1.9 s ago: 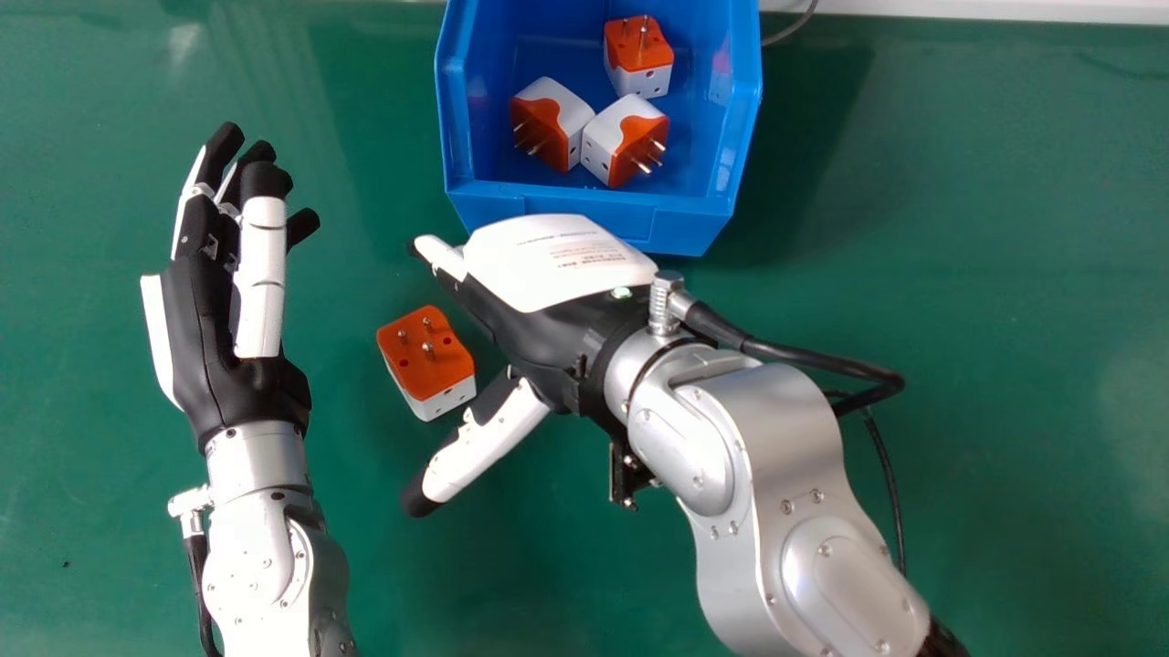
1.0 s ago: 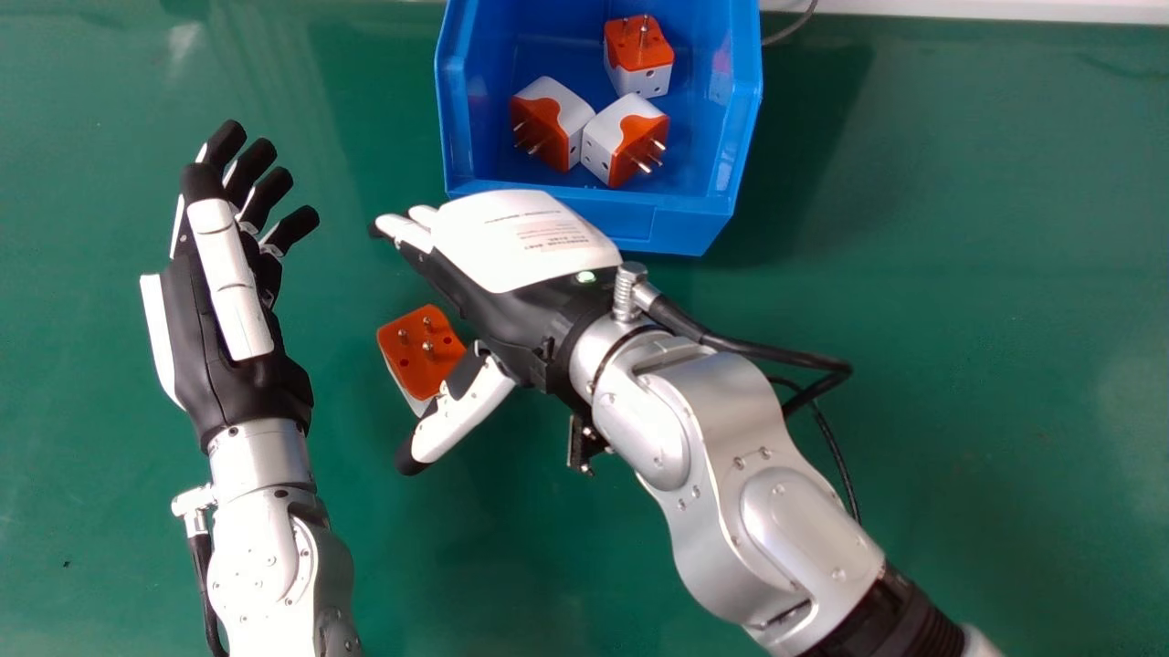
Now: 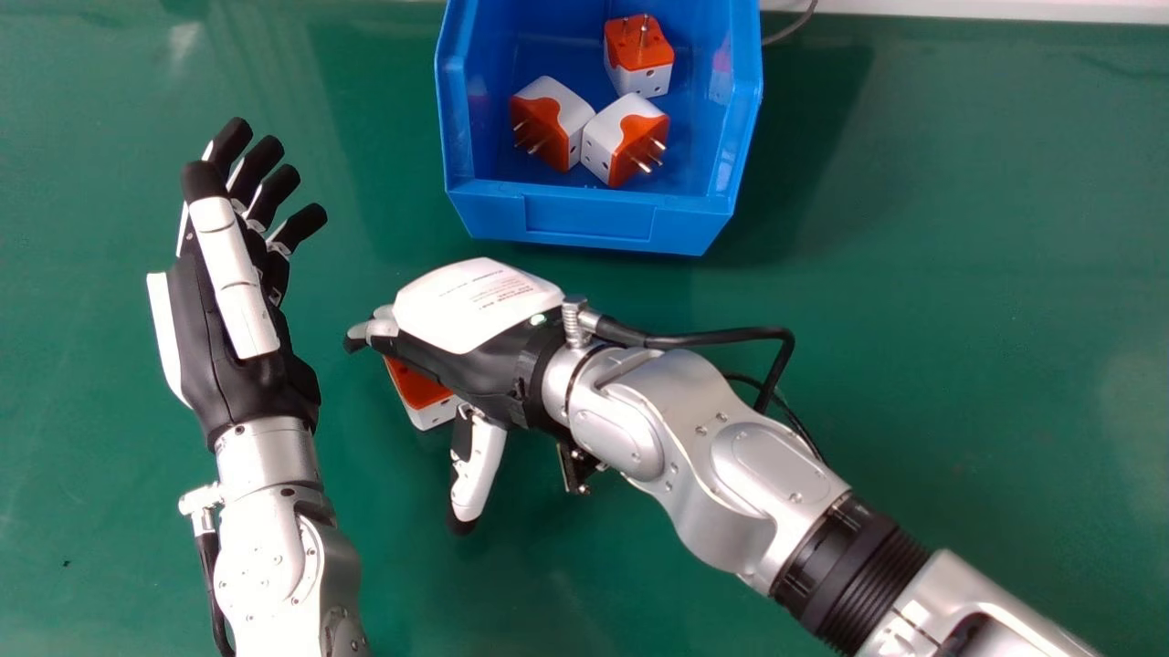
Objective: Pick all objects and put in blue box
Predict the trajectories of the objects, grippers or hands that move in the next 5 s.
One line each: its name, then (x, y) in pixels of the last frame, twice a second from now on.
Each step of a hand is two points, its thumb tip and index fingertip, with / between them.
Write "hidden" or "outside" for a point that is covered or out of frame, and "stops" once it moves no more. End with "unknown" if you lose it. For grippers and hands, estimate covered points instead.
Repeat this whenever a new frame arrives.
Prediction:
orange and white plug adapter: (427, 374) (429, 376) (429, 376) (427, 375) (429, 385) (444, 403) (453, 411) (453, 411) (450, 379) (446, 345) (447, 306)
left robot hand: (201, 170)/(237, 126) (201, 170)/(237, 128) (206, 170)/(239, 130) (210, 172)/(241, 132) (213, 173)/(241, 133) (215, 172)/(241, 133) (216, 172)/(241, 133) stops
right robot hand: (460, 526)/(353, 341) (480, 513)/(356, 361) (479, 500)/(354, 363) (479, 496)/(357, 371) (474, 493)/(374, 387) (469, 491)/(391, 394) (467, 489)/(395, 392) (466, 489)/(395, 392) (450, 455)/(391, 351) (437, 423)/(387, 308) (432, 387)/(387, 263)

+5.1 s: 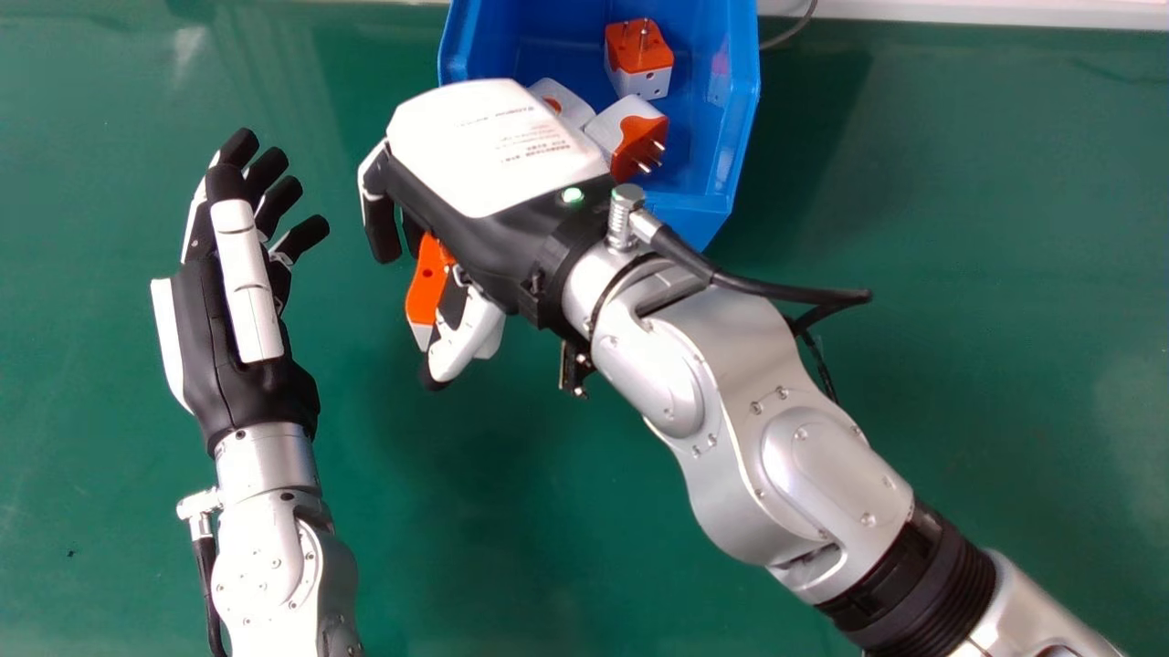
orange and white plug adapter: (447, 297) (513, 223) (612, 99) (663, 131) (641, 118) (626, 113) (621, 120) (611, 129) (581, 147) (563, 158) (565, 161)
right robot hand: (431, 380)/(387, 254) (490, 308)/(462, 184) (570, 181)/(566, 55) (628, 199)/(614, 88) (612, 184)/(586, 67) (606, 170)/(568, 45) (613, 157)/(564, 22) (618, 147)/(571, 3) (613, 152)/(622, 1) (638, 182)/(696, 19) (709, 250)/(807, 65)

